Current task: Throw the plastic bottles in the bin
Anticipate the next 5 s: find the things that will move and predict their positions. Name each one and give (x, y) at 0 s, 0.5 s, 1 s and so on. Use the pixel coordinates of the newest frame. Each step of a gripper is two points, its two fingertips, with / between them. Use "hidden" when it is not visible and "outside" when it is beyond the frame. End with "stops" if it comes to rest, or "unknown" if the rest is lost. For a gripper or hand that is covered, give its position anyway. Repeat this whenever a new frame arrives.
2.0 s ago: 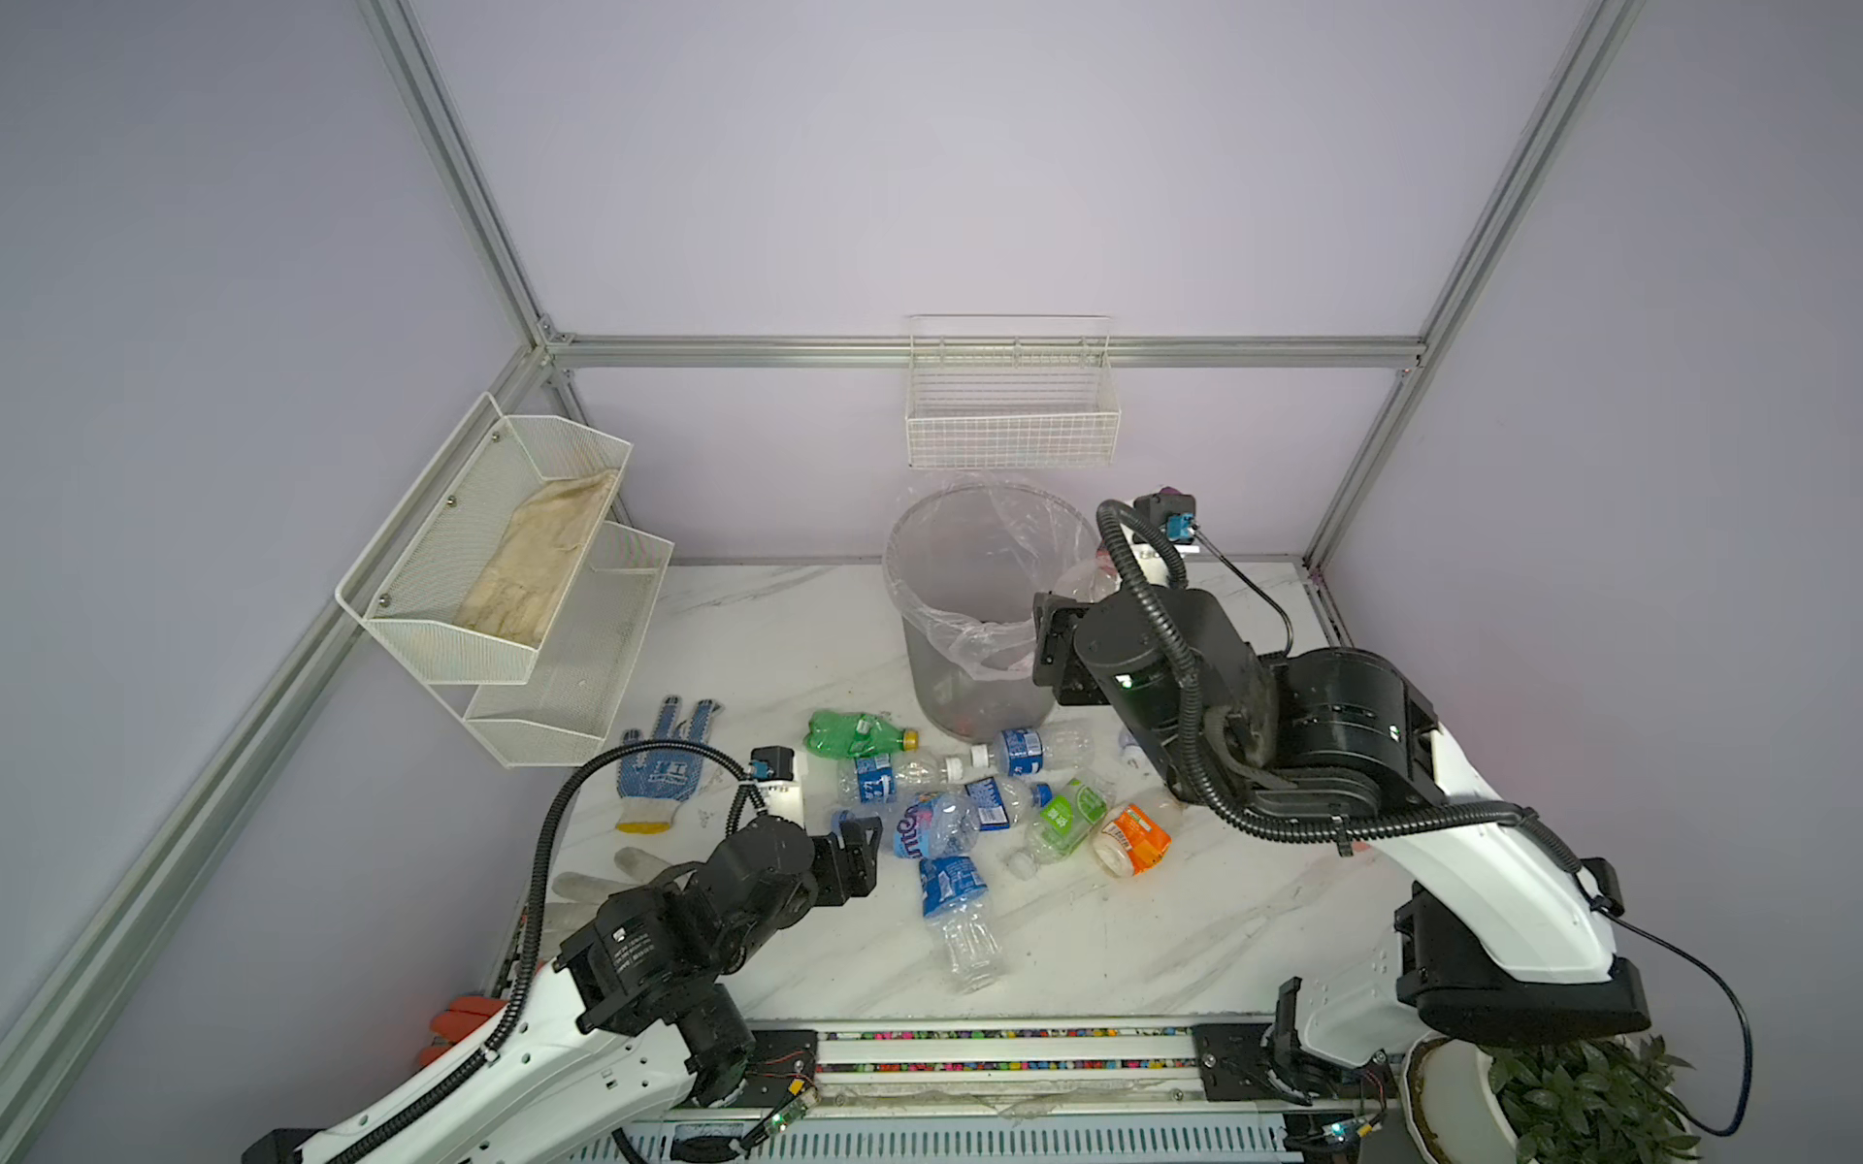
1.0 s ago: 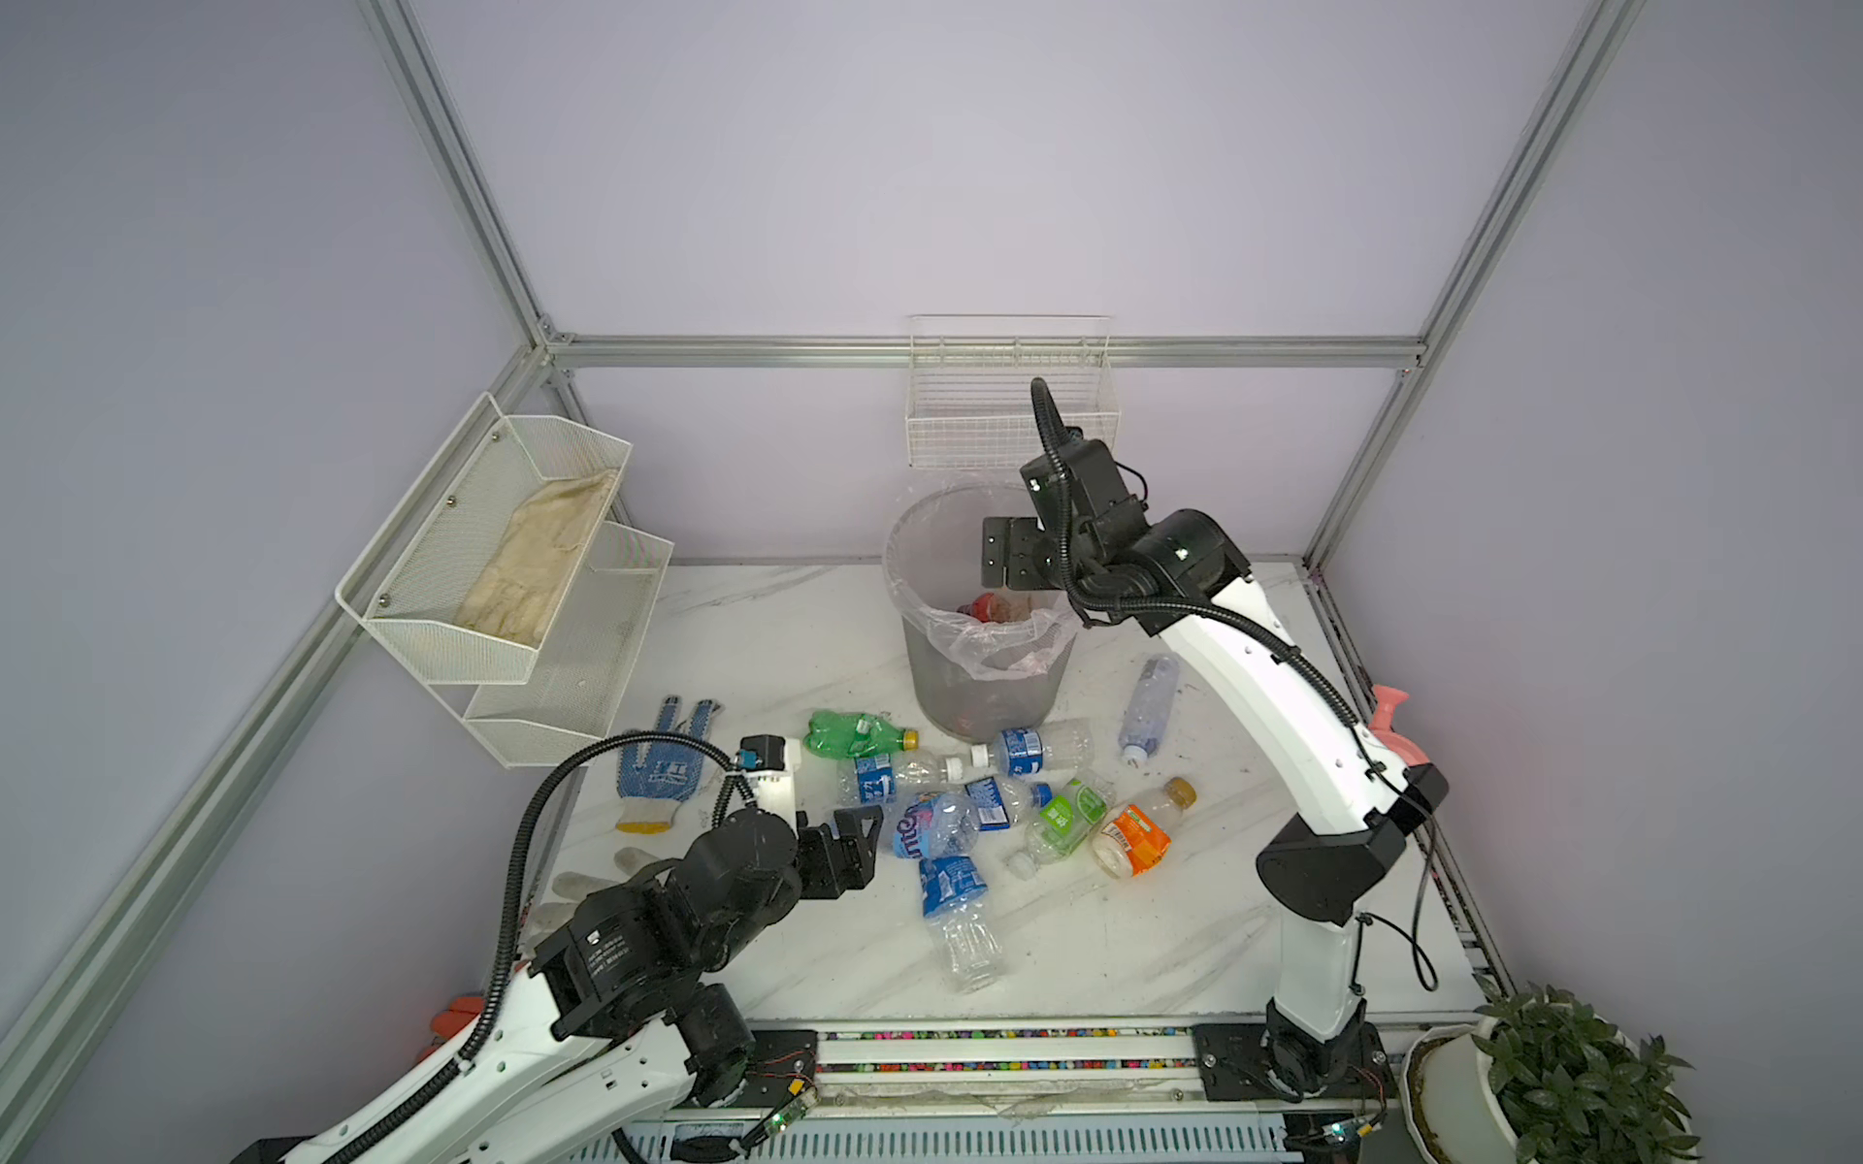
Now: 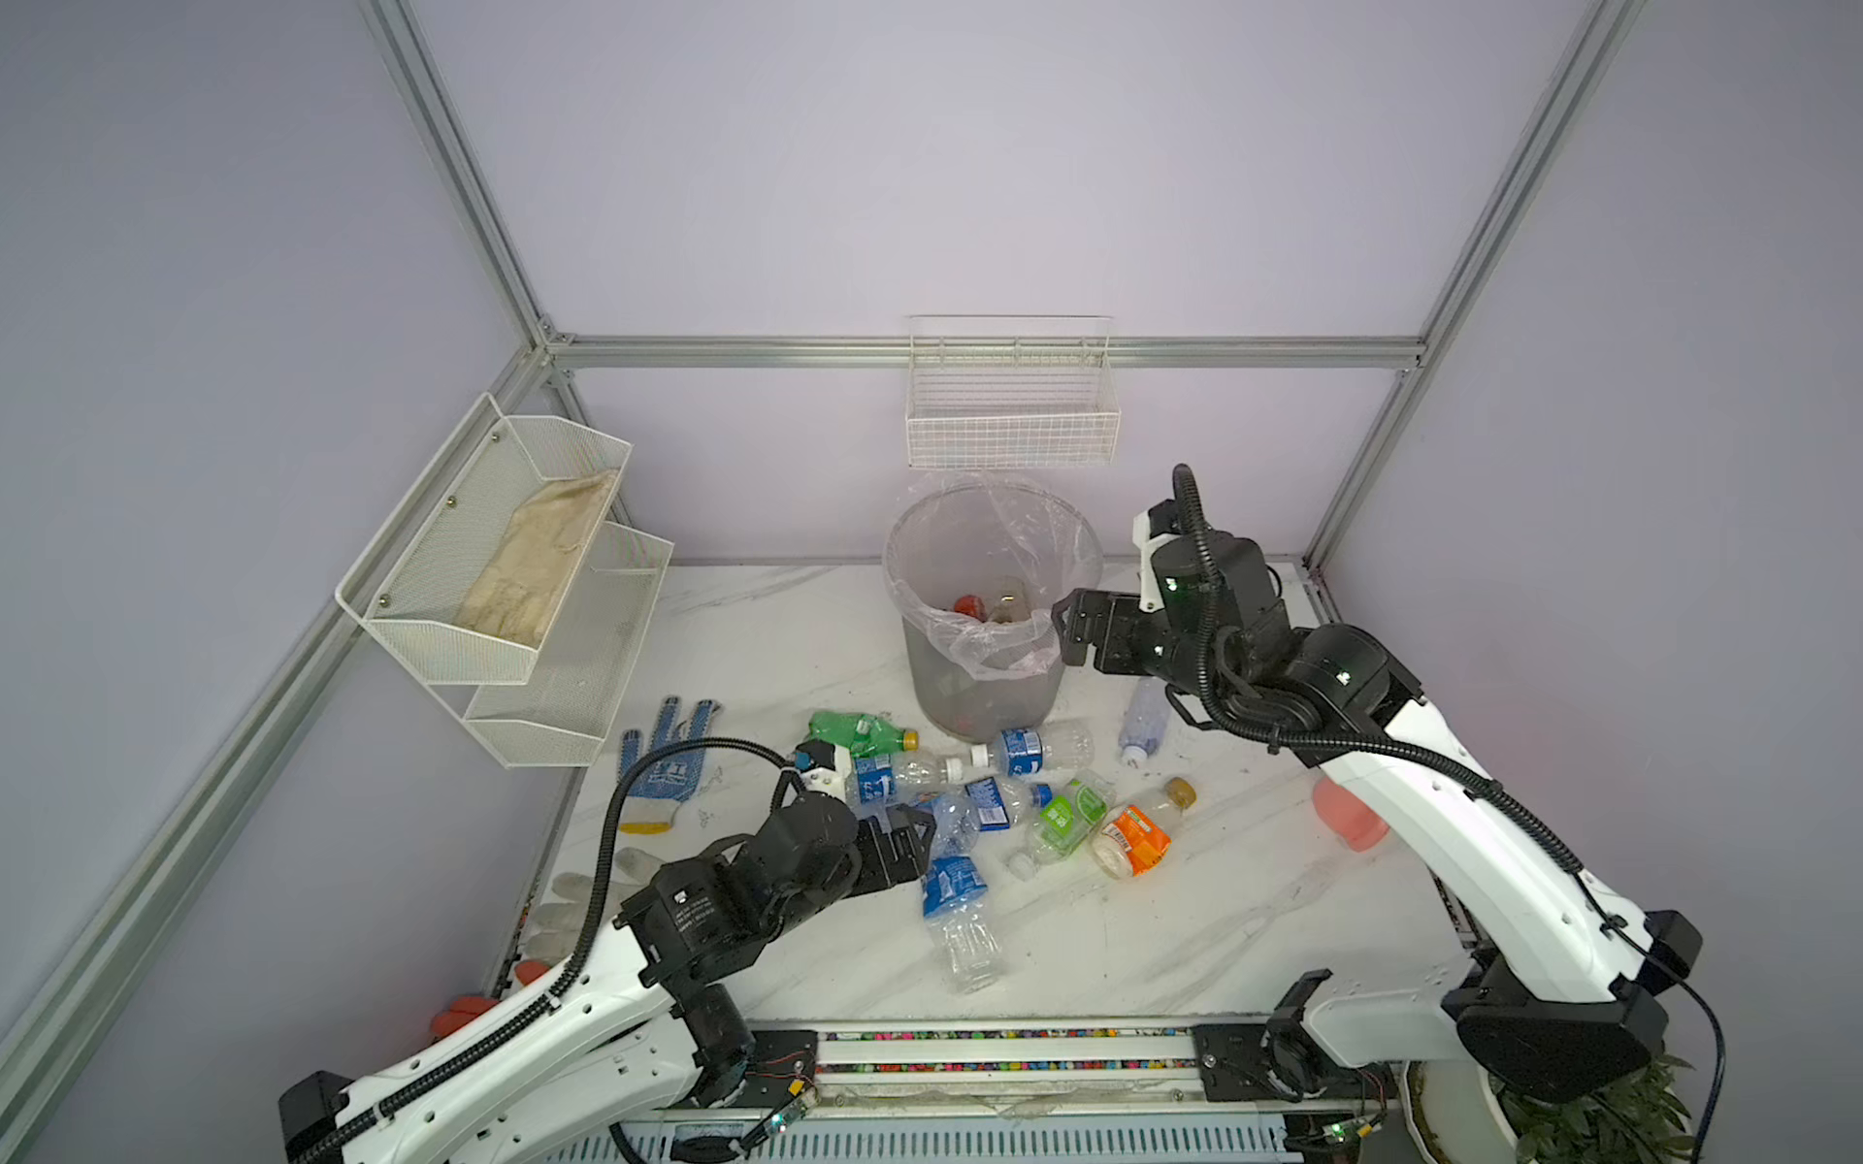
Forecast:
blue-capped bottle with colourful label: (908, 826) (908, 826) (908, 826) (909, 822) (910, 817) (911, 812) (913, 806) (903, 779) (885, 739) (867, 698) (856, 553)
small blue-label bottle with white cap: (899, 774) (899, 774) (899, 774) (899, 773) (899, 772) (899, 771) (897, 740) stops
green bottle with yellow cap: (859, 733) (859, 733) (859, 733) (859, 732) (859, 731) (859, 730) (863, 689) (865, 672) stops
robot's left gripper: (862, 842)/(932, 823) (874, 886)/(920, 839) (895, 874)/(926, 819) (897, 873)/(922, 816) (900, 858)/(916, 803) (904, 842)/(914, 801) (909, 822)/(912, 810) (897, 820)/(900, 810) (874, 778)/(879, 768) (853, 719)/(863, 712) (840, 576)/(854, 572)
robot's right gripper: (1054, 612)/(1136, 617) (1056, 633)/(1136, 641) (1059, 647)/(1137, 656) (1064, 647)/(1143, 658) (1070, 645)/(1149, 656) (1073, 647)/(1152, 658) (1086, 648)/(1166, 660) (1091, 645)/(1170, 658) (1098, 650)/(1177, 664) (1107, 693)/(1185, 706) (1116, 717)/(1191, 734)

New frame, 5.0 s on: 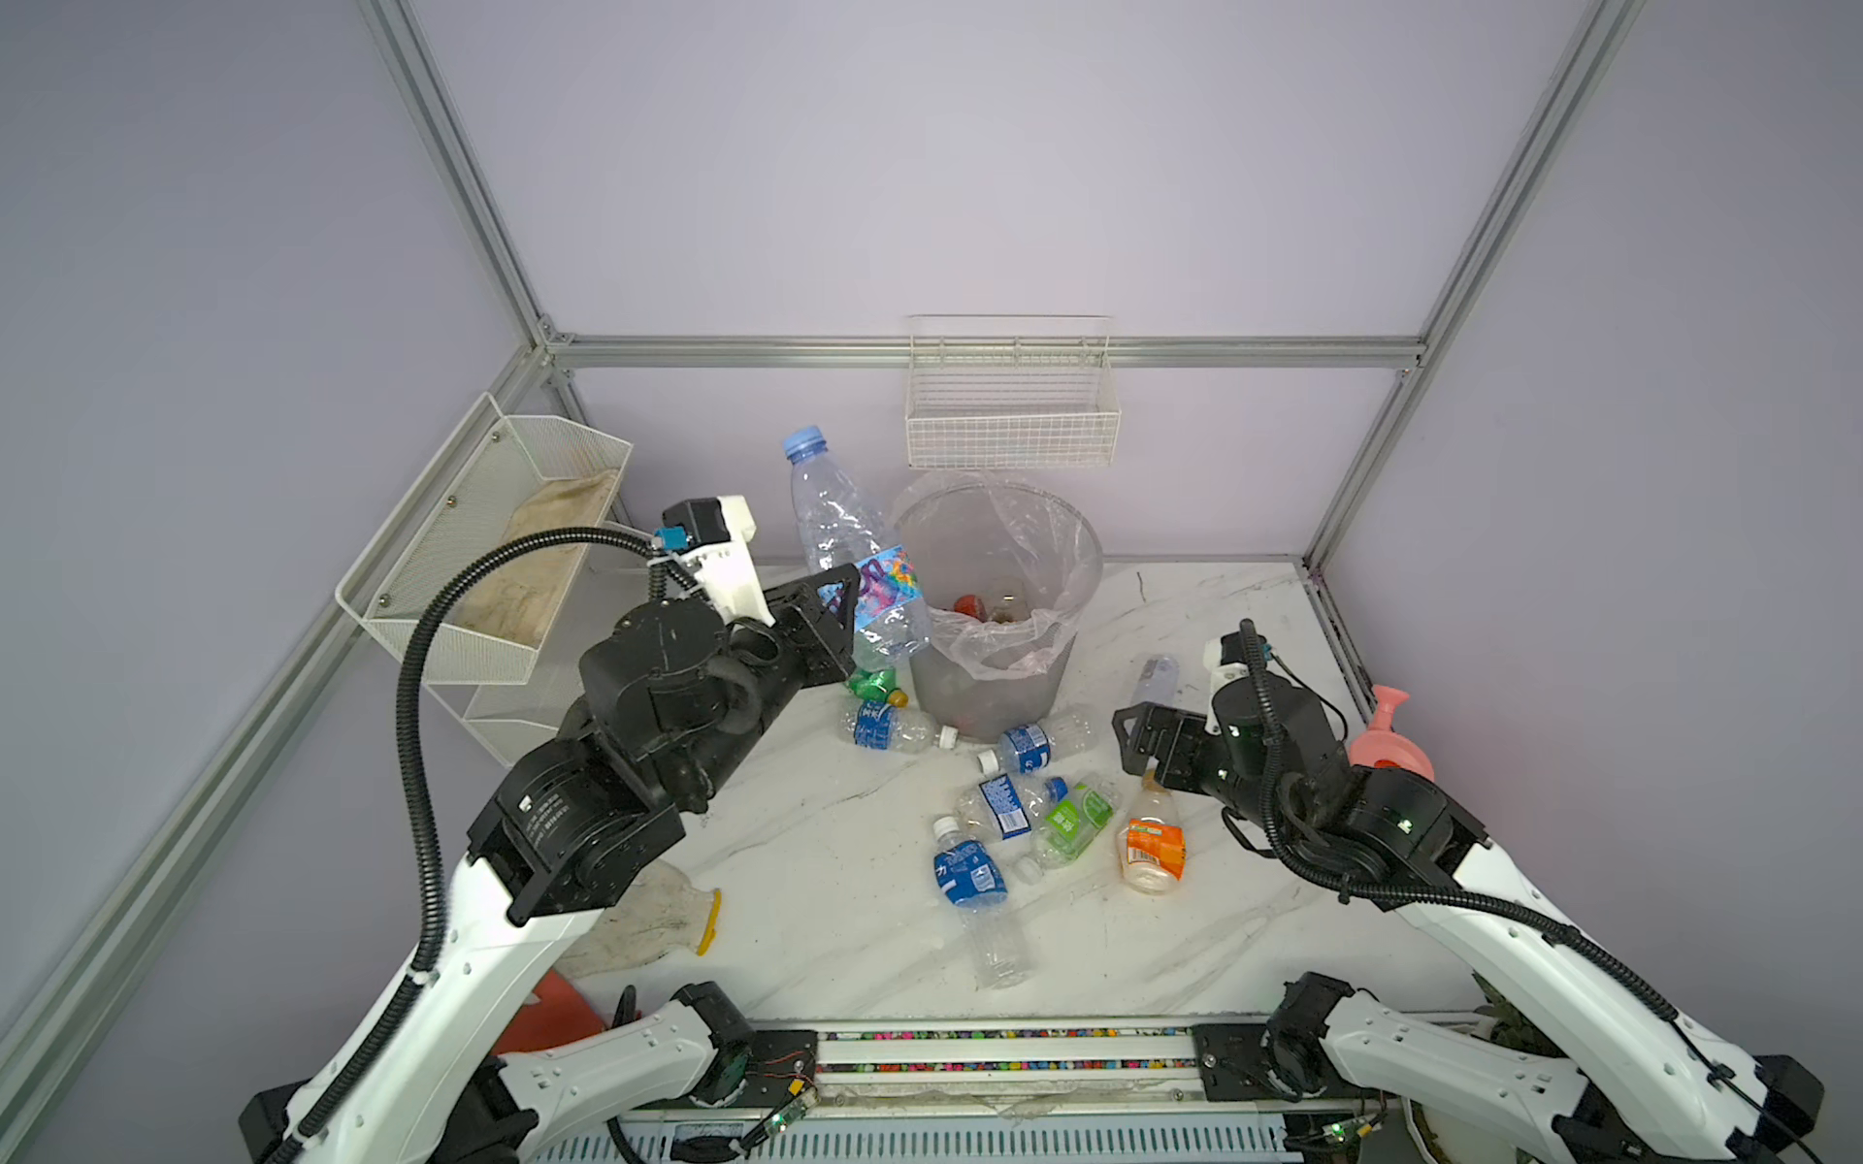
blue-capped bottle with colourful label: (856, 553) (926, 474) hidden hidden hidden hidden hidden hidden hidden hidden hidden
large blue-label bottle with white cap: (981, 899) (981, 899) (981, 899) (981, 899) (981, 899) (981, 899) (981, 899) (981, 899) (961, 889) (935, 875) (915, 834)
robot's left gripper: (840, 576)/(854, 572) (913, 497)/(932, 496) (958, 508)/(1053, 521) (847, 580)/(949, 582) (882, 770)/(969, 767) (896, 881)/(973, 868) (924, 911)/(990, 889) (941, 924)/(1000, 899) (966, 924)/(1008, 902) (972, 909)/(985, 902) (918, 852)/(933, 847)
robot's right gripper: (1116, 717)/(1191, 734) (1120, 722)/(1194, 740) (1129, 709)/(1203, 729) (1125, 718)/(1199, 737) (1118, 731)/(1192, 749) (1116, 741)/(1189, 759) (1117, 746)/(1186, 767) (1117, 767)/(1185, 788) (1117, 767)/(1184, 789) (1112, 774)/(1178, 798) (1096, 770)/(1161, 795)

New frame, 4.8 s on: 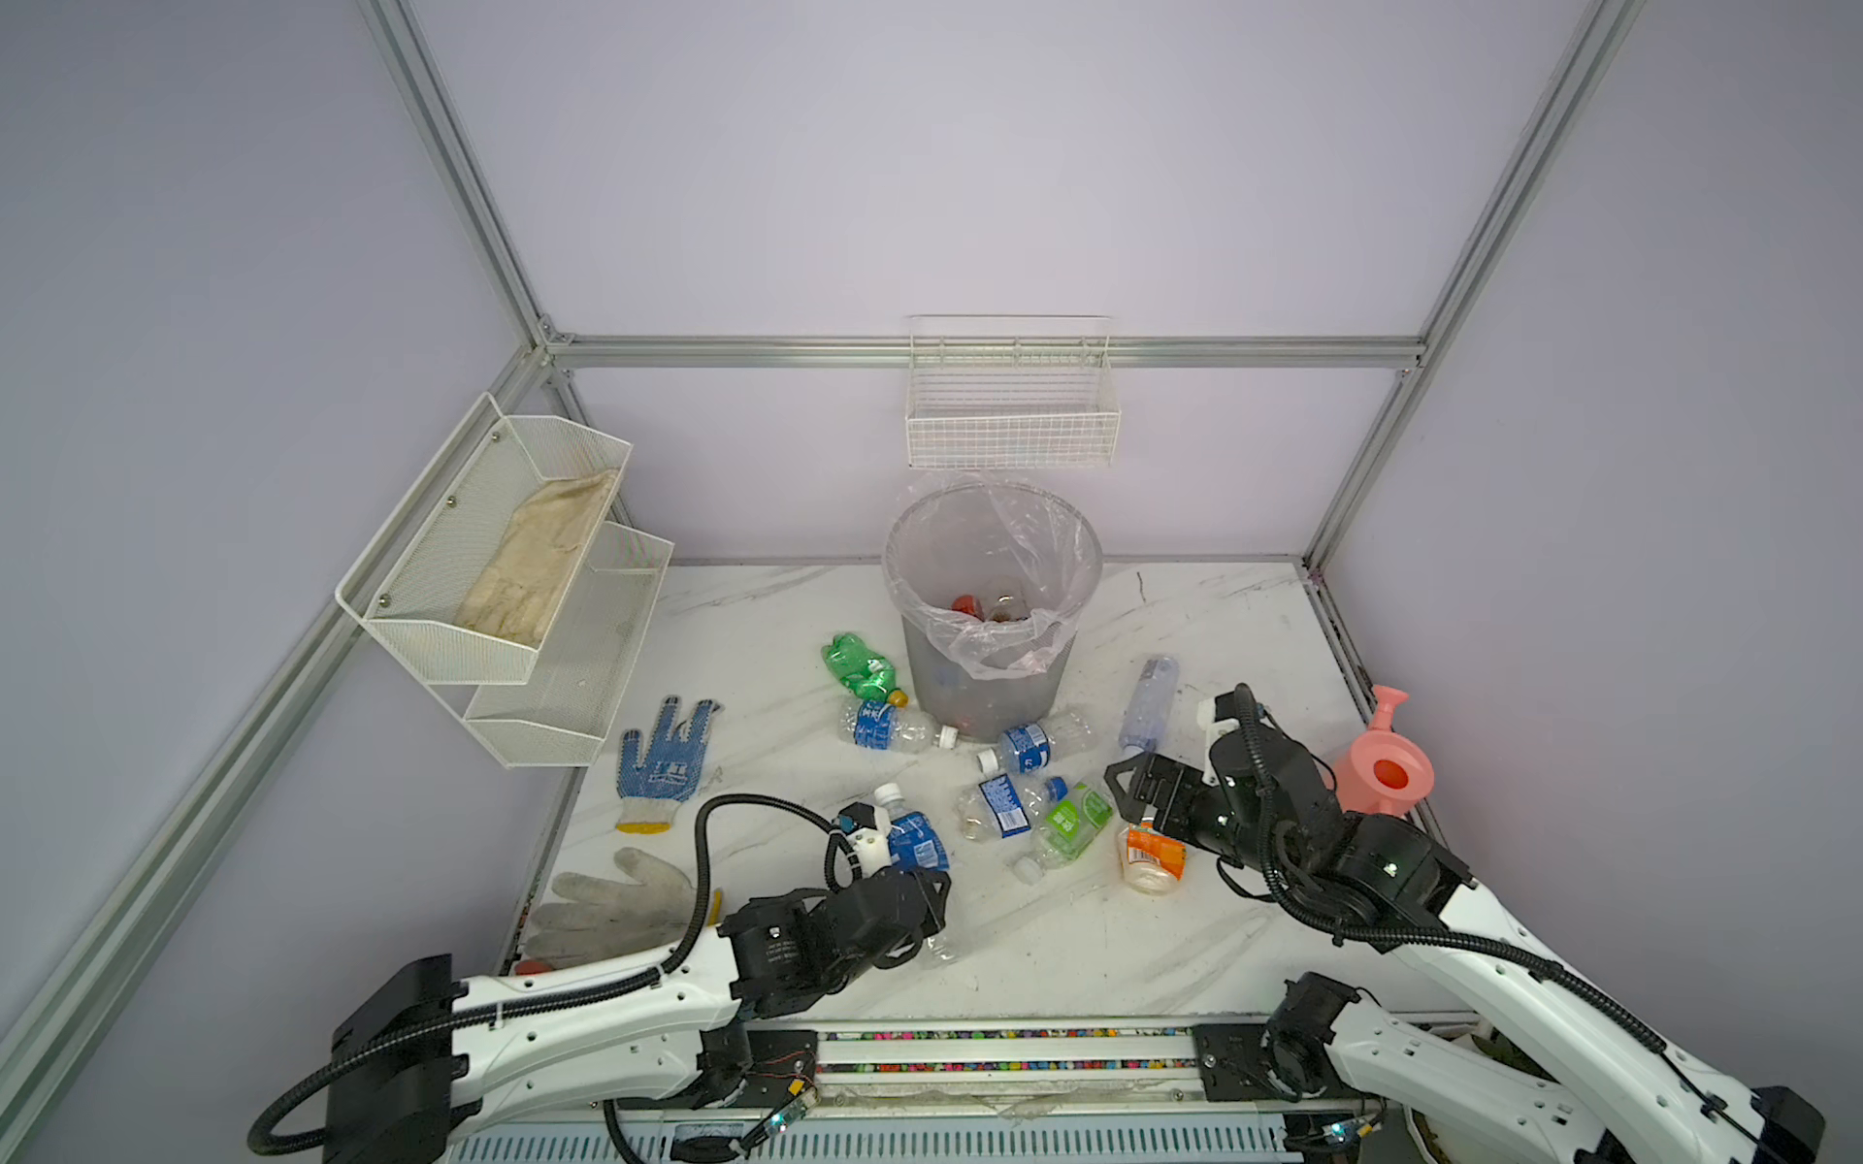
large blue-label bottle with white cap: (920, 867) (909, 783) (905, 684) (931, 570) (964, 506) (990, 512) (1007, 515) hidden hidden hidden hidden
robot's left gripper: (932, 884)/(946, 878) (907, 821)/(923, 819) (914, 700)/(934, 702) (940, 594)/(964, 600) (967, 534)/(992, 540) (985, 458)/(1008, 462) (949, 491)/(1037, 497) (886, 486)/(992, 493) (836, 622)/(932, 628) (818, 704)/(906, 703) (802, 755)/(886, 748)
robot's right gripper: (1108, 772)/(1173, 797) (1076, 763)/(1140, 788) (1060, 761)/(1122, 783) (1082, 772)/(1141, 795) (1109, 790)/(1167, 816) (1104, 791)/(1164, 817) (1114, 790)/(1172, 816) (1147, 798)/(1213, 838) (1141, 809)/(1213, 849) (1128, 810)/(1198, 847) (1127, 819)/(1195, 854)

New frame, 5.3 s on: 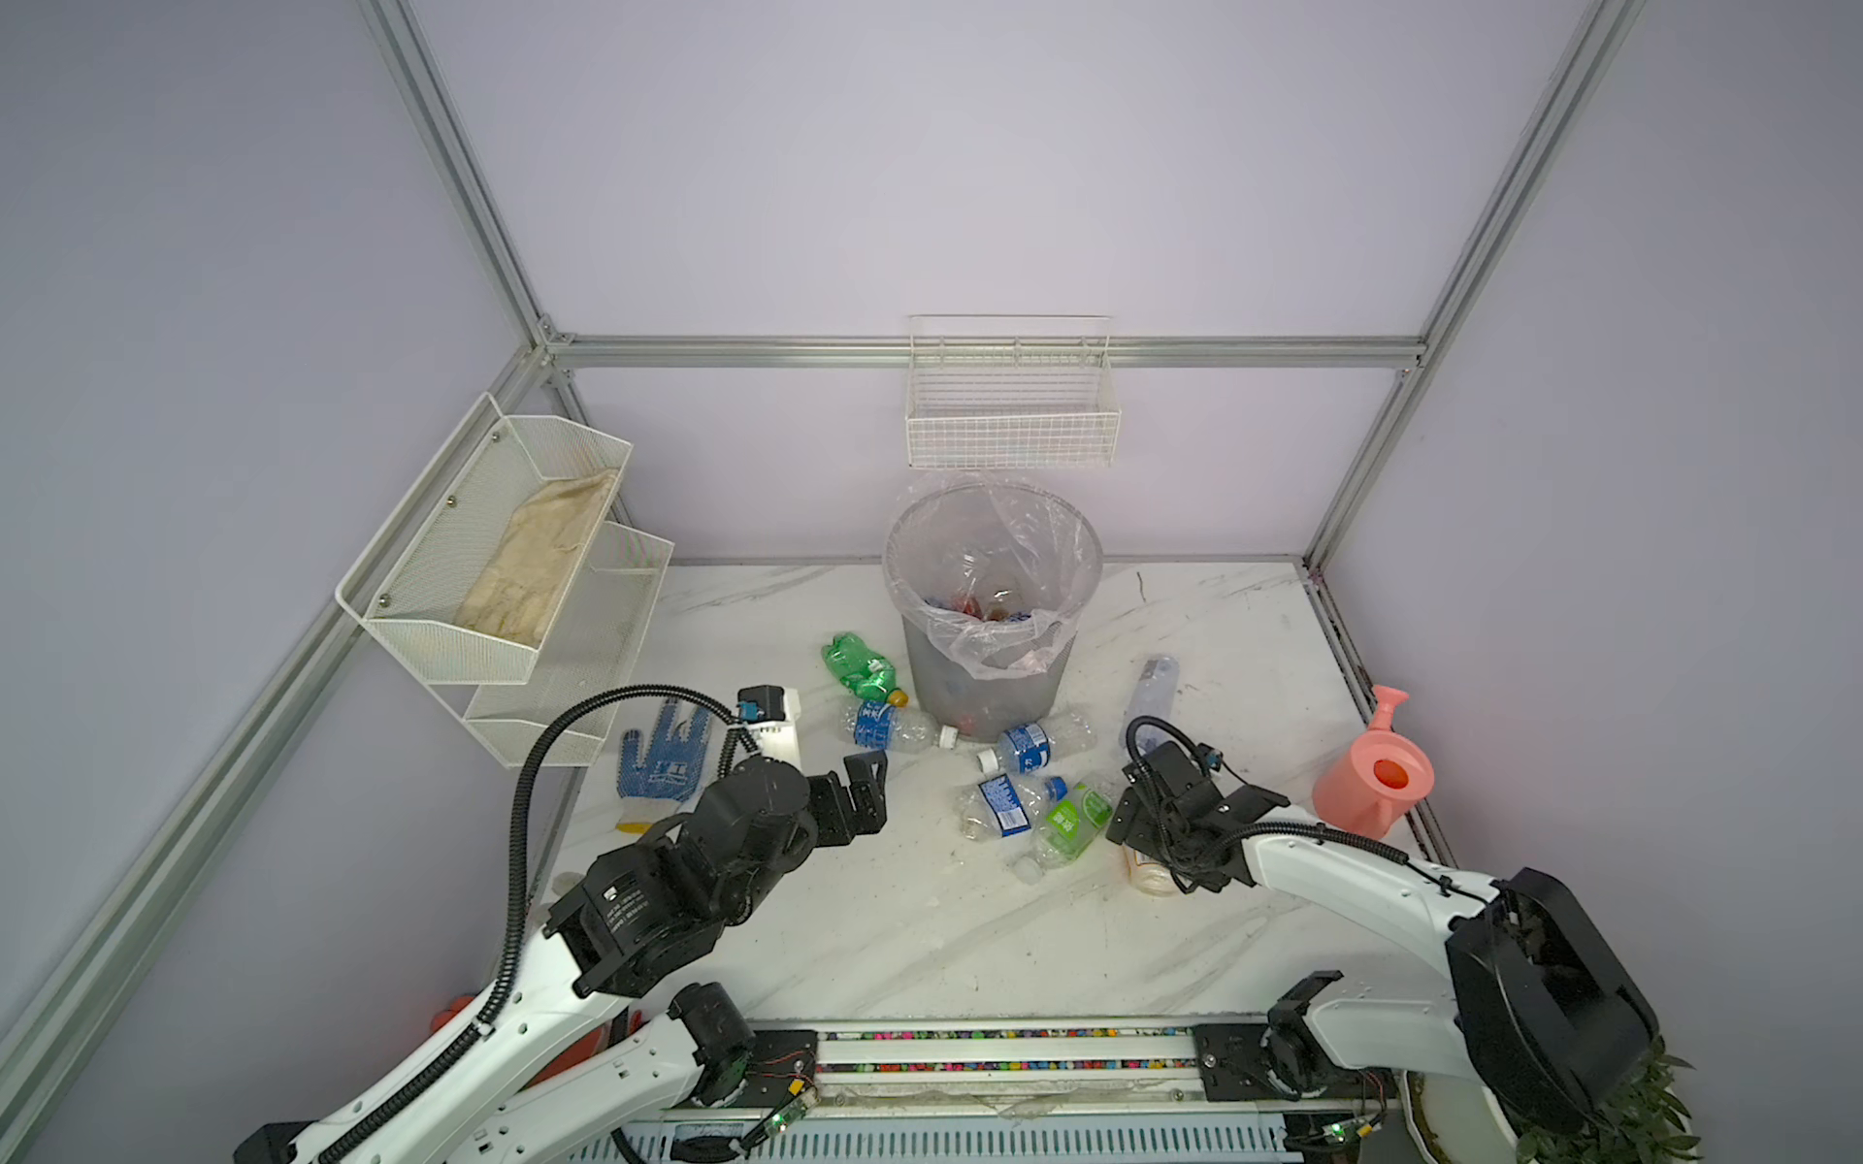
orange-label bottle: (1153, 832) (1153, 832) (1148, 836) (1143, 839) (1142, 837) (1148, 818) (1154, 798) (1167, 708) (1195, 619) (1198, 543) (1107, 540)
robot's left gripper: (801, 767)/(883, 757) (796, 780)/(877, 769) (793, 782)/(874, 770) (793, 787)/(873, 775) (790, 790)/(870, 778) (787, 790)/(868, 778) (785, 794)/(866, 782) (783, 801)/(863, 789) (787, 814)/(866, 801) stops
robot's right gripper: (1124, 820)/(1192, 855) (1125, 824)/(1183, 852) (1134, 811)/(1172, 832) (1123, 801)/(1187, 838) (1114, 818)/(1165, 848) (1123, 818)/(1145, 832) (1134, 807)/(1153, 819) (1156, 716)/(1175, 726) (1184, 623)/(1206, 630) (1199, 564)/(1219, 570) (1065, 495)/(1087, 501)

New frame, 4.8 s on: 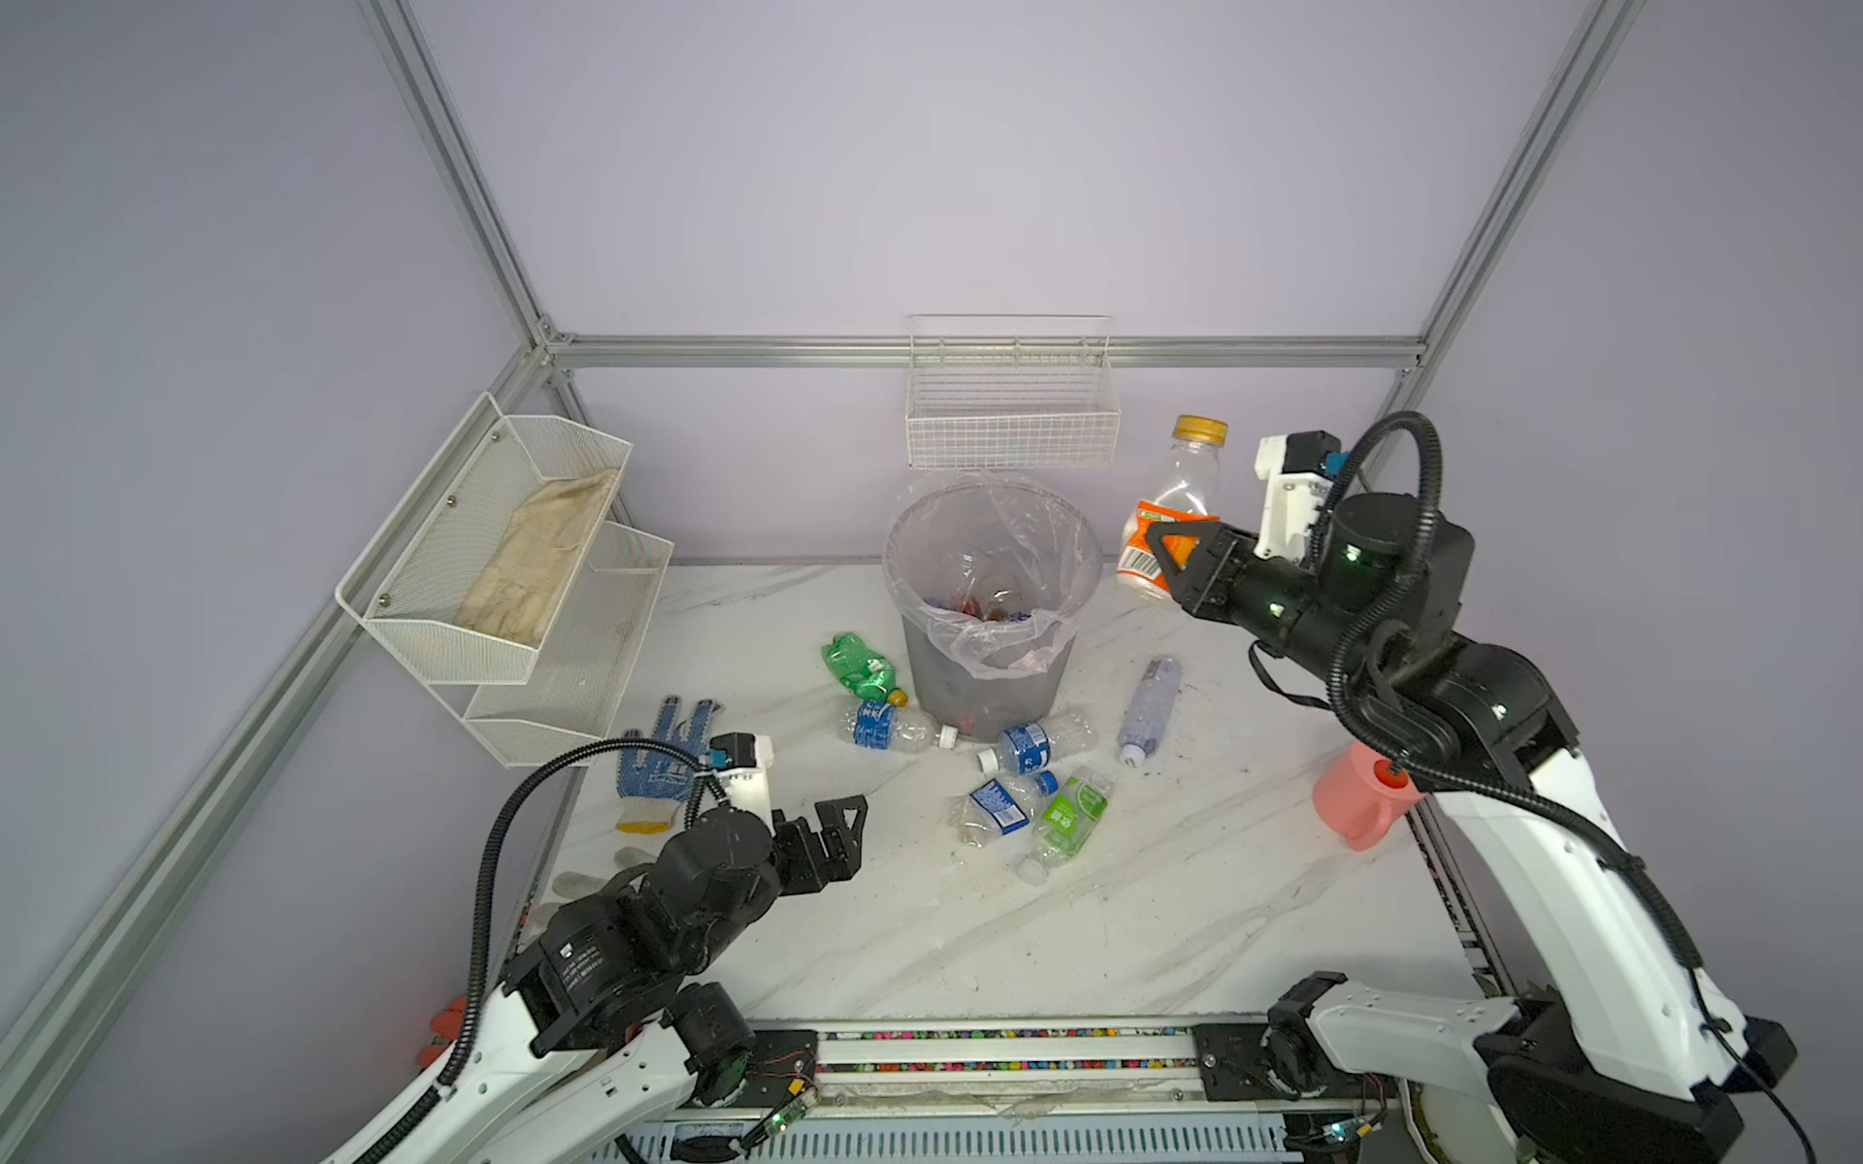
orange-label bottle: (1173, 506) (1007, 591) stops
small blue-label bottle with white cap: (897, 727) (897, 727) (897, 727) (897, 727) (897, 727) (897, 727) (897, 727) (891, 742) (884, 761) (878, 779) (852, 764)
robot's left gripper: (788, 815)/(865, 804) (789, 816)/(865, 807) (801, 813)/(879, 801) (844, 782)/(912, 757) (840, 798)/(899, 749) (842, 774)/(887, 711) (857, 757)/(897, 694) (868, 756)/(904, 694) (864, 775)/(894, 718) (858, 789)/(873, 761) (838, 772)/(851, 746)
robot's right gripper: (1149, 530)/(1169, 535) (1007, 536)/(1080, 549) (1071, 542)/(1144, 559) (1079, 584)/(1151, 599) (1095, 630)/(1167, 645) (1128, 669)/(1198, 688) (1145, 706)/(1215, 727) (1150, 709)/(1221, 730) stops

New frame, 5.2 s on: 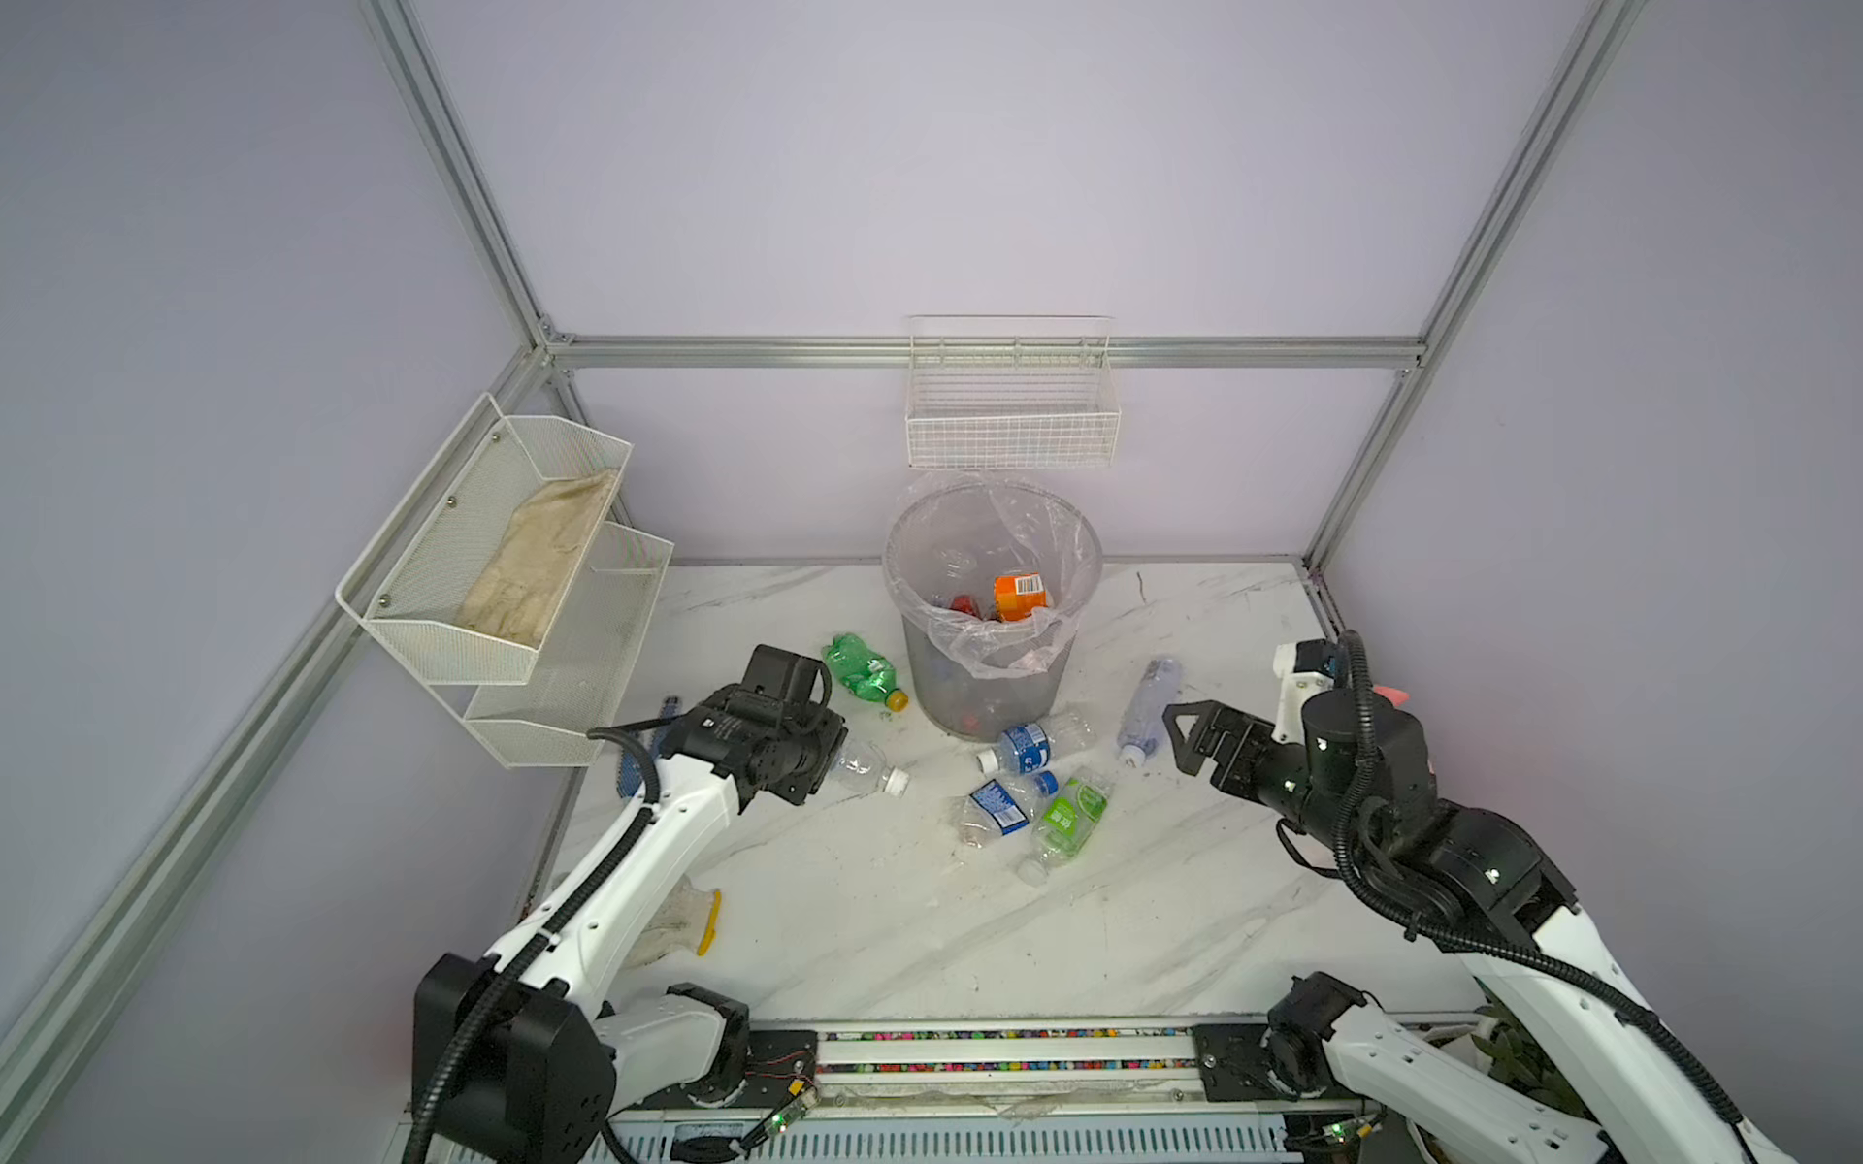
small blue-label bottle with white cap: (841, 757) (827, 678) (834, 603) (883, 543) (936, 525) (982, 516) (967, 604) stops
robot's left gripper: (821, 763)/(834, 736) (789, 691)/(810, 671) (811, 591)/(840, 582) (866, 516)/(902, 516) (911, 499)/(948, 504) (965, 447)/(1006, 451) (883, 454)/(982, 455) (835, 474)/(930, 458) (790, 558)/(860, 516) (780, 633)/(833, 582) (807, 666)/(854, 617)

